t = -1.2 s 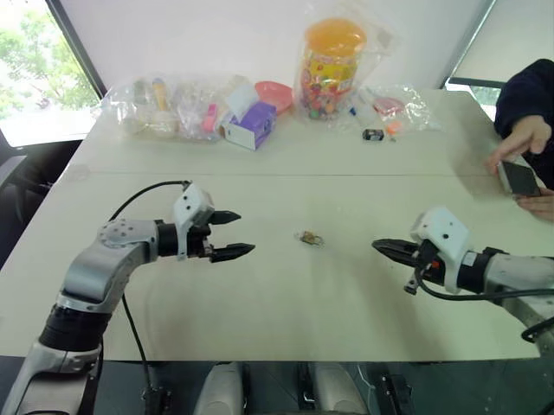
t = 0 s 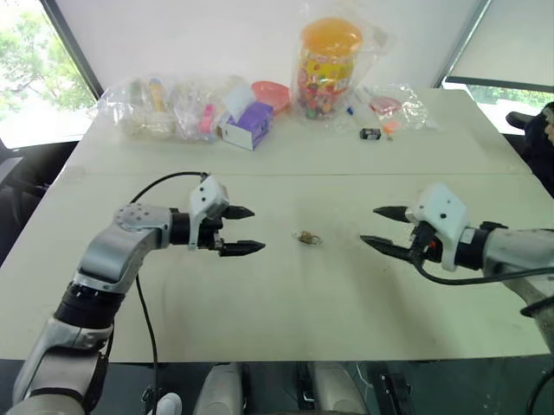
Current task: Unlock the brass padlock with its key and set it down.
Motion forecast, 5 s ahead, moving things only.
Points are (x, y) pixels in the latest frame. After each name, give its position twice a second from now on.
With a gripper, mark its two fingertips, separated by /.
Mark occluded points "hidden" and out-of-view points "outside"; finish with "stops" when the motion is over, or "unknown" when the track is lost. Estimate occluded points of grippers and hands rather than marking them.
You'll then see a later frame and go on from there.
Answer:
brass padlock: (310, 239) (311, 239) (311, 237) (317, 223) (325, 203) (311, 215) (311, 214) (317, 208) (311, 203) (304, 197) (303, 197)
small silver key: (297, 235) (298, 236) (297, 234) (303, 221) (311, 201) (296, 214) (295, 214) (299, 207) (292, 201) (285, 196) (283, 195)
left gripper: (255, 214)/(266, 246) (258, 214)/(269, 245) (257, 212)/(269, 244) (263, 208)/(275, 238) (277, 205)/(288, 232) (293, 203)/(301, 227) (296, 213)/(297, 216) (304, 204)/(304, 207) (297, 198)/(303, 209) (290, 191)/(302, 211) (289, 185)/(301, 203)
right gripper: (372, 210)/(359, 237) (333, 215)/(321, 248) (314, 221)/(306, 242) (308, 215)/(305, 228) (314, 193)/(314, 208) (297, 204)/(300, 220) (297, 205)/(299, 221) (305, 198)/(303, 215) (296, 192)/(297, 211) (288, 187)/(292, 207) (287, 186)/(291, 207)

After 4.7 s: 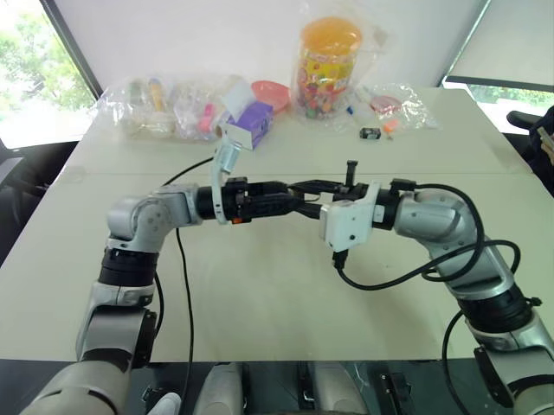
brass padlock: (303, 196) (302, 197) (302, 197) (300, 198) (298, 198) (298, 201) (301, 201) (302, 203) (302, 205) (301, 209) (301, 222)
small silver key: (283, 195) (283, 195) (282, 195) (280, 197) (278, 198) (278, 200) (281, 200) (282, 202) (283, 202) (283, 205) (284, 218)
left gripper: (289, 185)/(301, 203) (290, 185)/(301, 204) (290, 188)/(304, 200) (288, 189)/(301, 200) (286, 191)/(298, 200) (286, 193)/(297, 201) (289, 194)/(299, 203) (290, 195)/(301, 205) (291, 195)/(301, 206) (290, 198)/(301, 208) (291, 213)/(301, 221)
right gripper: (287, 186)/(291, 207) (287, 186)/(290, 207) (287, 187)/(290, 207) (300, 188)/(300, 205) (312, 189)/(311, 202) (318, 188)/(315, 195) (308, 194)/(306, 197) (308, 196)/(307, 199) (311, 198)/(310, 202) (317, 208)/(316, 211) (346, 228)/(345, 232)

